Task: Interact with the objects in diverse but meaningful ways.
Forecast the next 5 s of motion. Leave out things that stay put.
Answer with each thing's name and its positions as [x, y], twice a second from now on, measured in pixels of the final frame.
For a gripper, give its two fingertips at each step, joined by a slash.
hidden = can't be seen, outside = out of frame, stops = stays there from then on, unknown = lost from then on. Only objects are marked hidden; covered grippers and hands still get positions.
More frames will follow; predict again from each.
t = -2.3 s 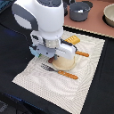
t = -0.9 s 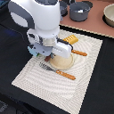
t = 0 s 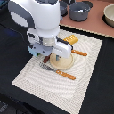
gripper: [45, 52]/[57, 57] [44, 52]/[57, 57] [42, 46]/[56, 52] [38, 35]/[53, 40] [36, 35]/[53, 35] [35, 39]/[49, 33] [32, 40]/[44, 32] [29, 43]/[39, 34] [30, 47]/[39, 38] [31, 49]/[40, 40] [32, 49]/[38, 43]

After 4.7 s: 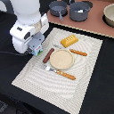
light blue milk carton: [36, 48] [32, 48] [28, 48] [24, 49] [22, 54] [23, 56] [26, 60] [31, 68] [37, 77] [40, 83] [42, 84]
gripper: [31, 50]/[40, 41] [32, 49]/[38, 43] [28, 48]/[34, 43] [19, 48]/[27, 43] [16, 53]/[24, 47] [16, 55]/[26, 48] [18, 59]/[28, 52] [23, 67]/[34, 60] [29, 76]/[39, 69] [34, 85]/[43, 78] [32, 84]/[44, 75]

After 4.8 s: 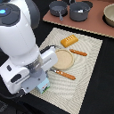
gripper: [34, 84]/[43, 77] [33, 82]/[48, 71] [35, 70]/[51, 57] [38, 61]/[54, 48] [34, 60]/[49, 49] [29, 59]/[43, 50] [29, 59]/[45, 54] [32, 54]/[47, 57] [34, 50]/[49, 56] [35, 50]/[49, 56] [35, 51]/[49, 58]

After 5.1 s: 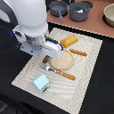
gripper: [35, 52]/[49, 58] [33, 53]/[46, 59] [31, 54]/[44, 60] [31, 53]/[44, 60] [33, 52]/[47, 58] [33, 52]/[47, 58] [32, 53]/[45, 59] [32, 53]/[45, 60] [34, 52]/[47, 58] [34, 52]/[47, 58] [35, 51]/[48, 57]

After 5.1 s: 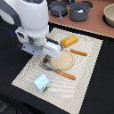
brown sausage: [49, 56] [48, 55] [47, 55] [47, 55] [47, 55] [47, 55] [46, 55] [45, 54] [43, 53] [42, 52] [43, 49]
gripper: [35, 51]/[48, 57] [39, 53]/[46, 56] [43, 55]/[43, 55] [43, 55]/[43, 55] [43, 55]/[43, 55] [40, 57]/[40, 57] [34, 56]/[42, 61] [31, 55]/[43, 61] [33, 56]/[41, 60] [36, 57]/[38, 58] [37, 54]/[40, 55]

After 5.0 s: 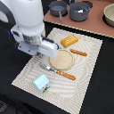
brown sausage: [43, 49] [44, 33] [51, 8] [52, 2] [51, 1] [53, 1] [55, 1] [56, 0] [57, 2] [58, 8] [58, 8]
gripper: [37, 54]/[40, 55] [39, 35]/[42, 36] [45, 11]/[48, 11] [50, 3]/[53, 3] [50, 2]/[53, 2] [53, 3]/[55, 3] [55, 2]/[58, 2] [56, 1]/[59, 1] [56, 1]/[59, 1] [56, 3]/[62, 3] [53, 3]/[66, 2]

